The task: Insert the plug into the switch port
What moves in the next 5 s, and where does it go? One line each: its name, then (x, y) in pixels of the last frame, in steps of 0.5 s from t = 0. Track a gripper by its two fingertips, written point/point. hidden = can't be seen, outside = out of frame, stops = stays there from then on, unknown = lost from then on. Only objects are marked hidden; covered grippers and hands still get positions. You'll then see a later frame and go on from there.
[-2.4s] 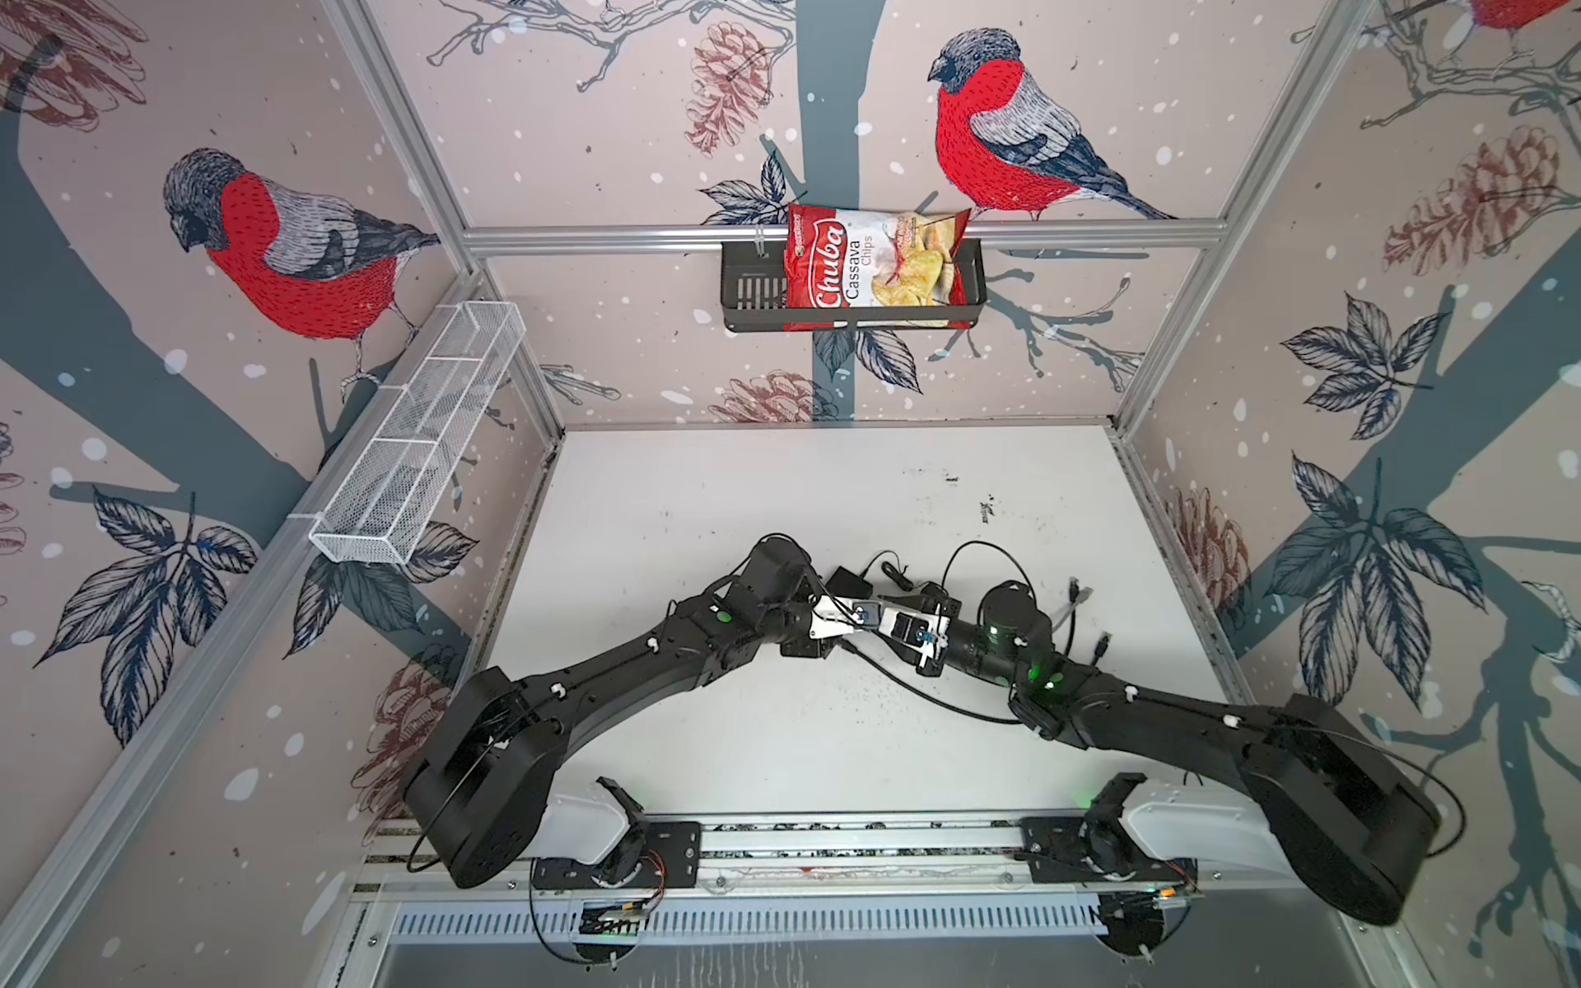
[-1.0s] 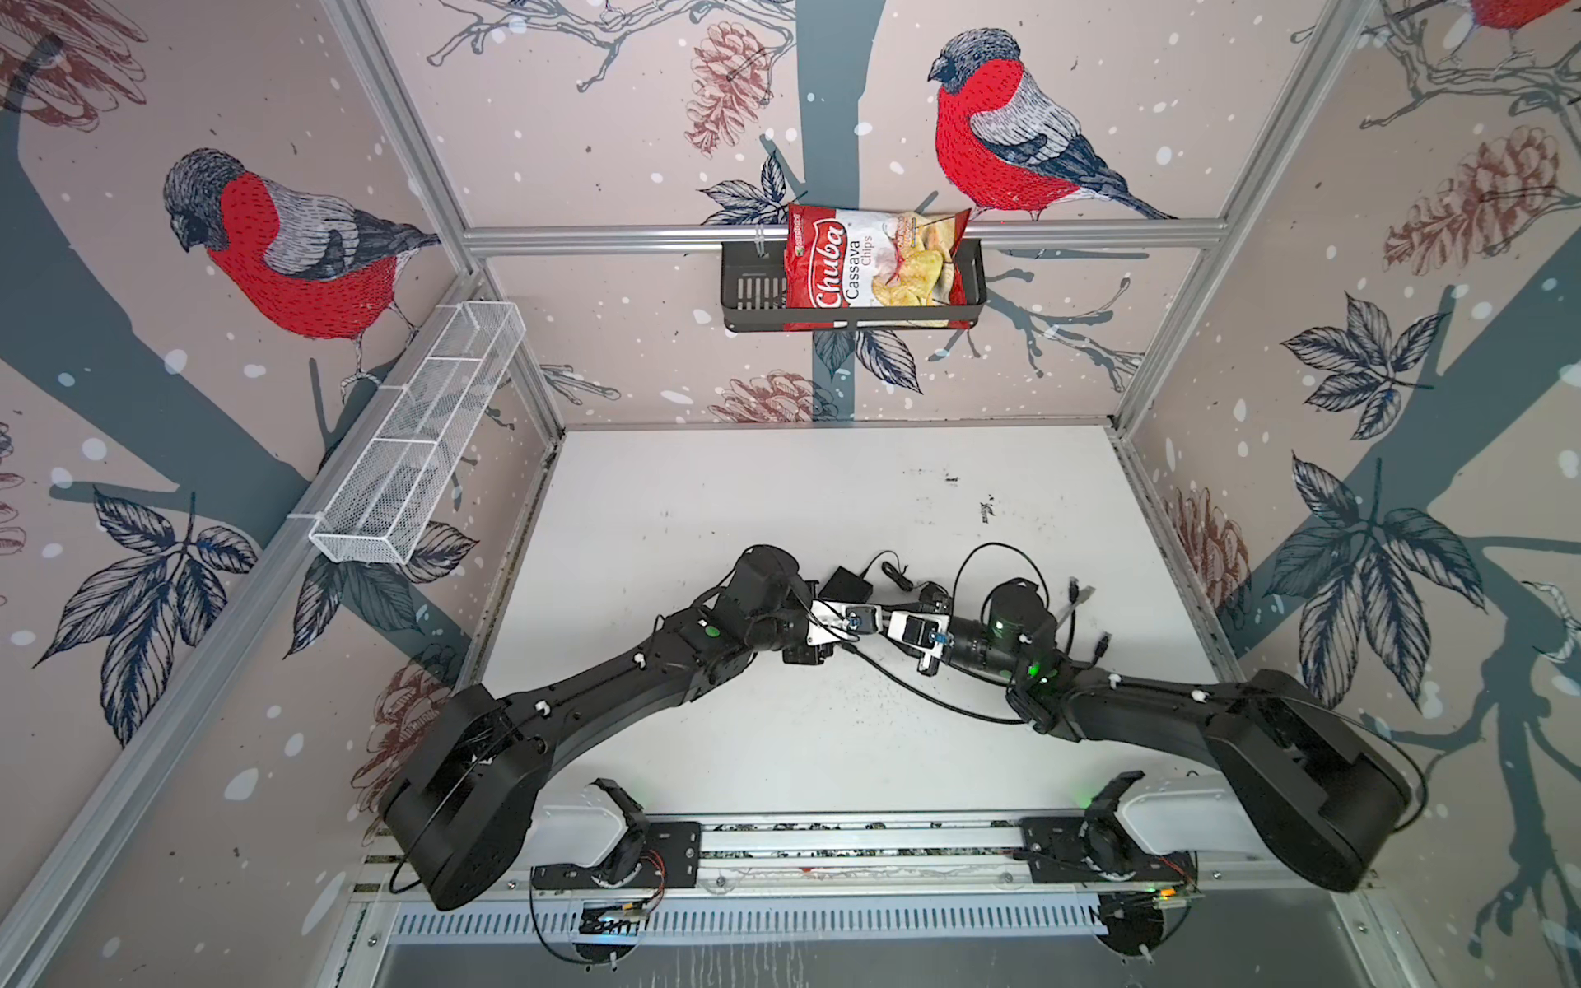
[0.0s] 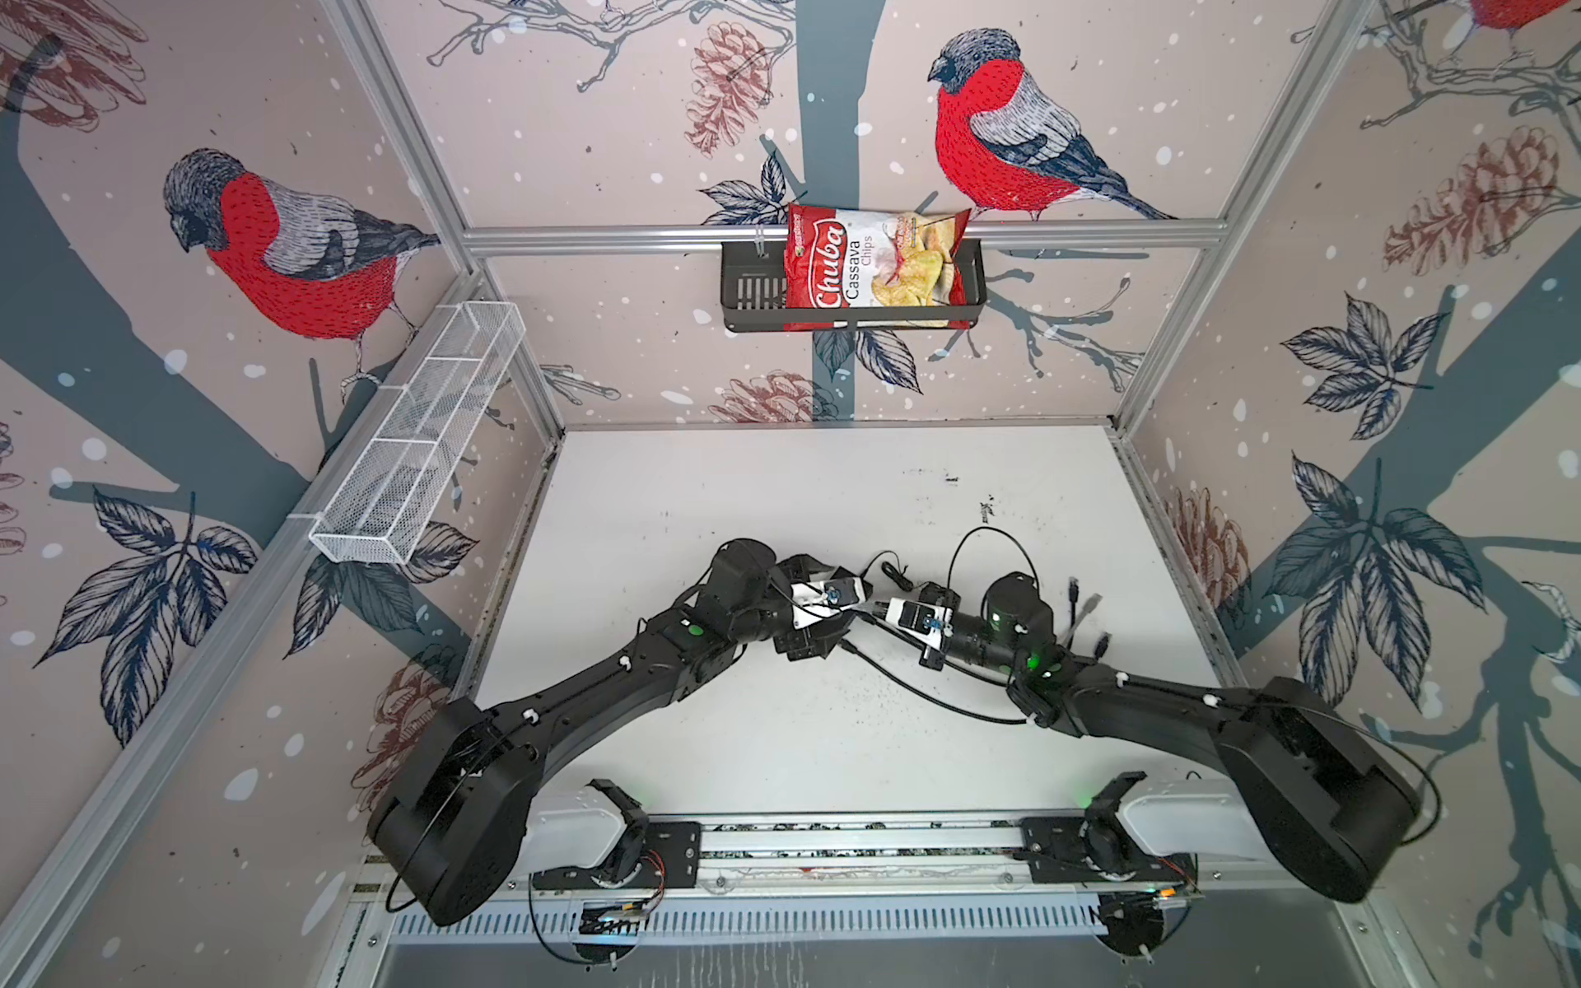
black cable with plug: (993, 674) (993, 676) (993, 678) (991, 682) (983, 685) (968, 689) stops
robot's left gripper: (831, 568)/(846, 626) (821, 532)/(851, 577) (825, 545)/(857, 581) (825, 588)/(855, 627) (799, 606)/(831, 642) (797, 594)/(830, 633) (787, 554)/(825, 578) (800, 568)/(837, 583) (807, 574)/(843, 585) (816, 575)/(849, 586) (822, 574)/(854, 586)
robot's right gripper: (876, 612)/(877, 607) (894, 595)/(896, 591) (906, 578)/(909, 575) (916, 573)/(919, 570) (904, 582)/(907, 580) (885, 614)/(888, 611) (865, 623)/(868, 620) stops

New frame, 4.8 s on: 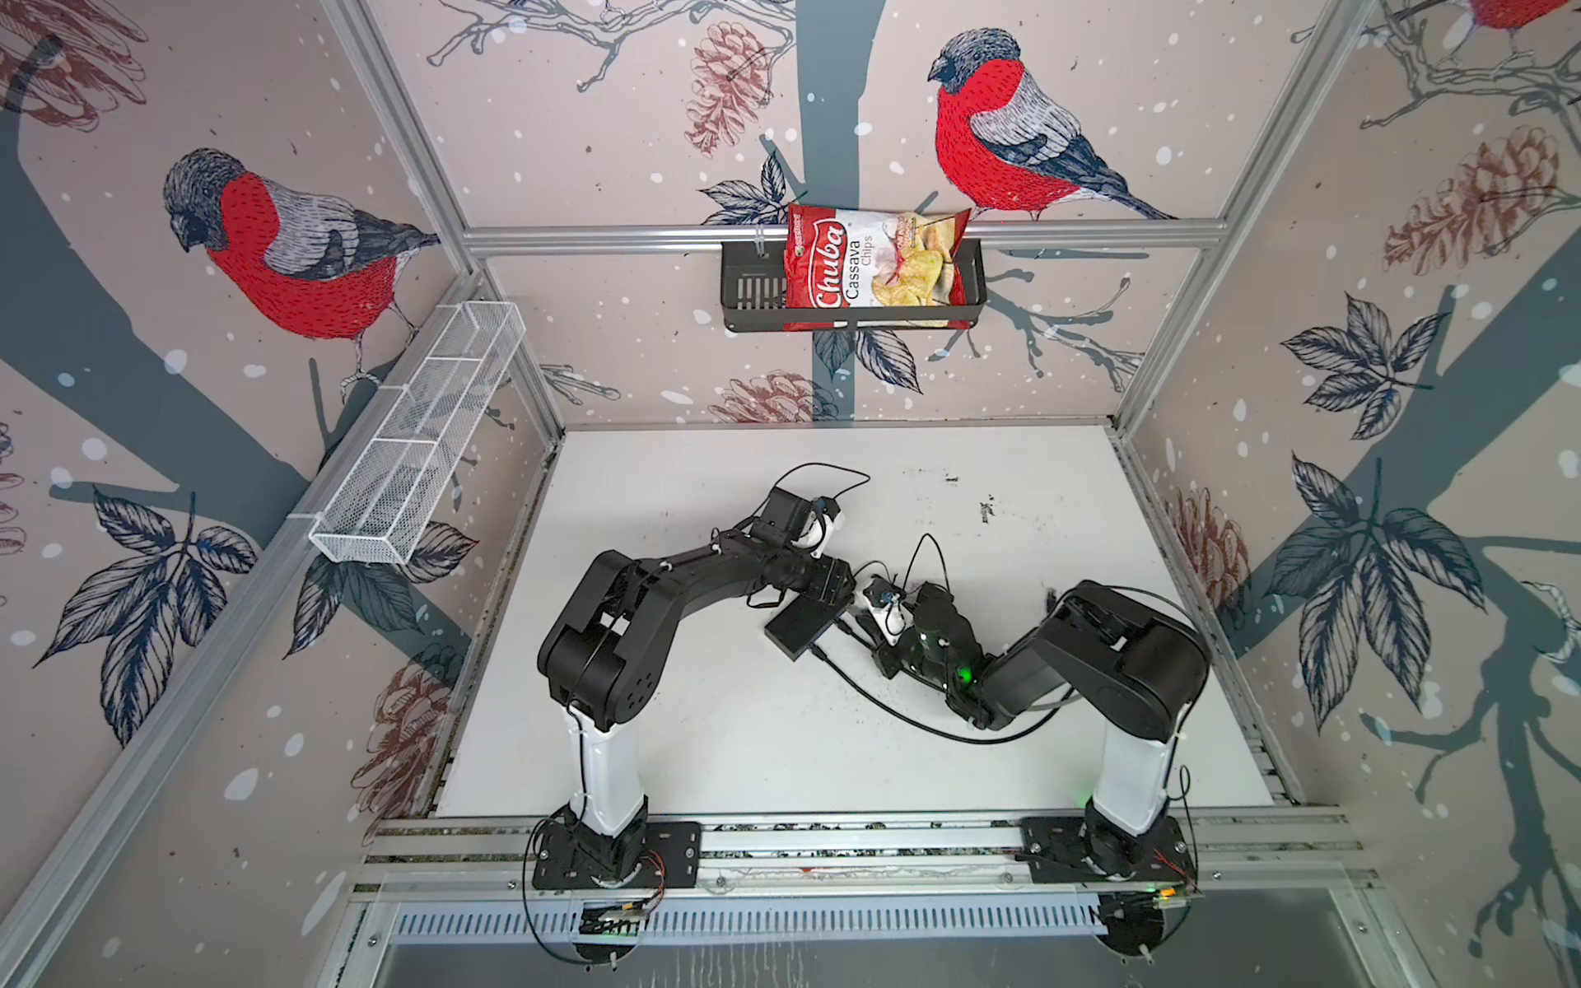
black network cable: (971, 739) (971, 739) (971, 738) (971, 733) (966, 725) (966, 724) (959, 711) (952, 698) stops
grey cable with plug: (981, 692) (981, 691) (978, 689) (976, 684) (974, 678) (973, 677) (971, 670) stops
robot's left gripper: (823, 574)/(855, 586) (823, 573)/(855, 586) (822, 571)/(855, 583) (824, 567)/(856, 579) (820, 563)/(853, 575) (820, 558)/(855, 571) (809, 551)/(846, 564) (800, 543)/(845, 557) (798, 525)/(844, 539) (773, 505)/(823, 517) (685, 511)/(745, 514)
robot's right gripper: (858, 619)/(861, 616) (857, 615)/(859, 613) (853, 608)/(856, 606) (855, 600)/(858, 597) (850, 590)/(853, 588) (853, 589)/(856, 586) (843, 582)/(846, 580) (833, 568)/(840, 562) (837, 551)/(848, 541) (860, 532)/(875, 521) (943, 500)/(969, 492)

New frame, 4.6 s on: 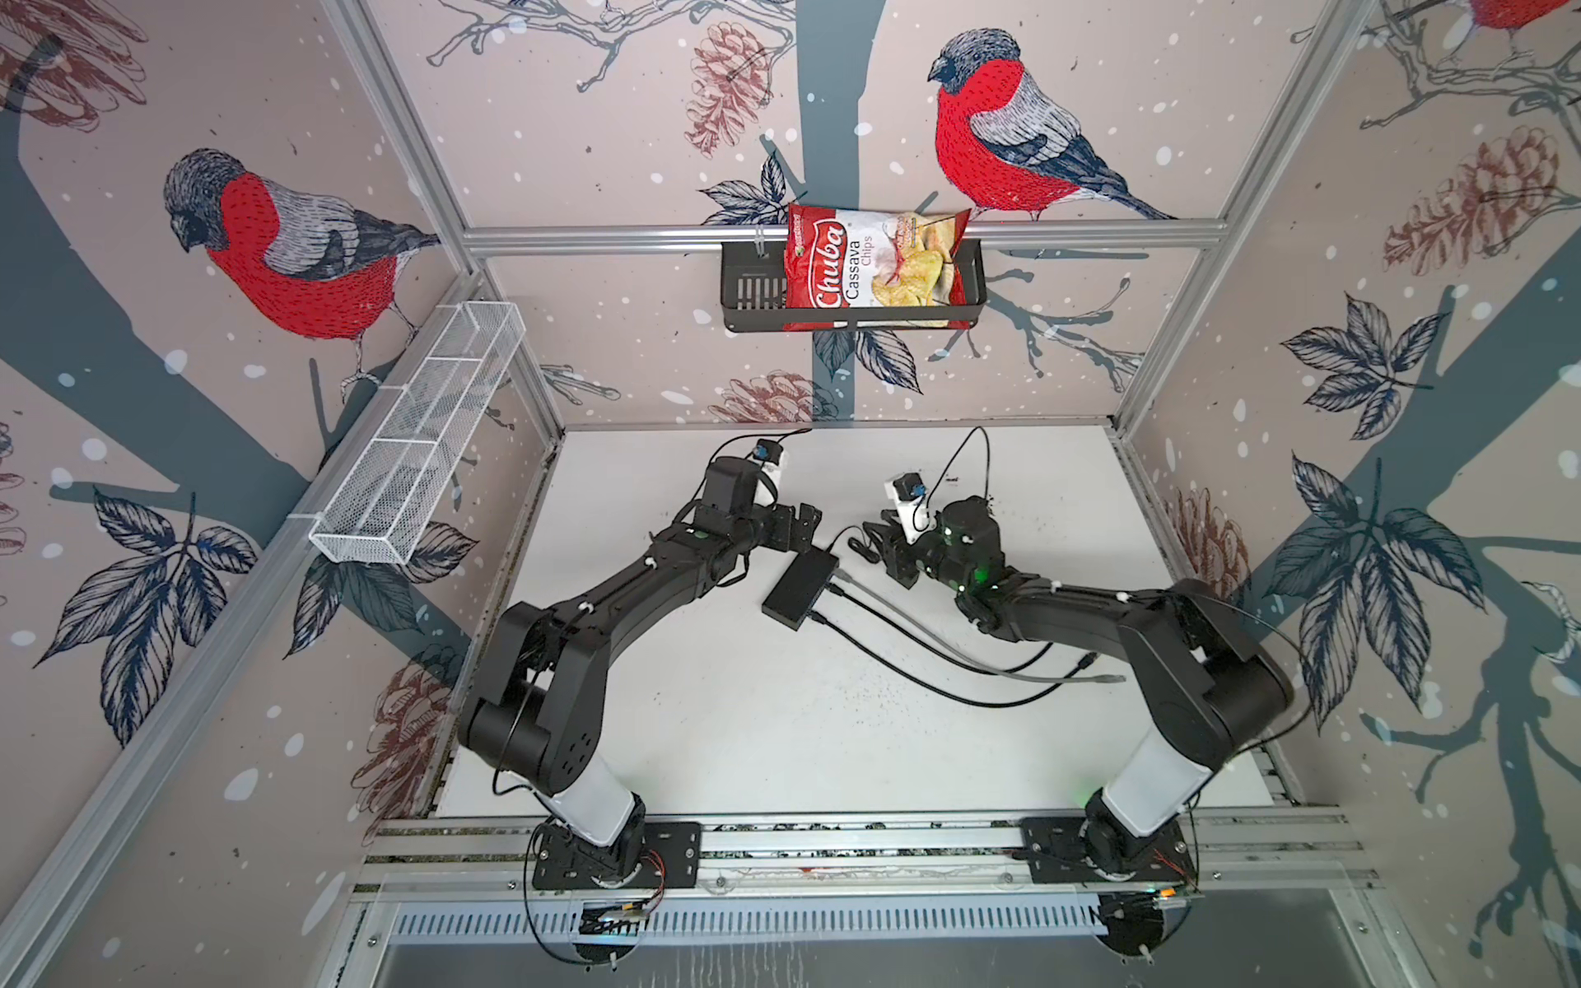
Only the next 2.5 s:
robot's left gripper: (767, 502)/(818, 514) (668, 520)/(730, 520) (607, 574)/(668, 561) (599, 581)/(661, 570) (600, 558)/(660, 549) (600, 558)/(662, 549)
robot's right gripper: (865, 525)/(882, 514) (956, 503)/(990, 495) (1032, 545)/(1091, 548) (1026, 563)/(1086, 565) (1050, 539)/(1111, 550) (1049, 542)/(1109, 555)

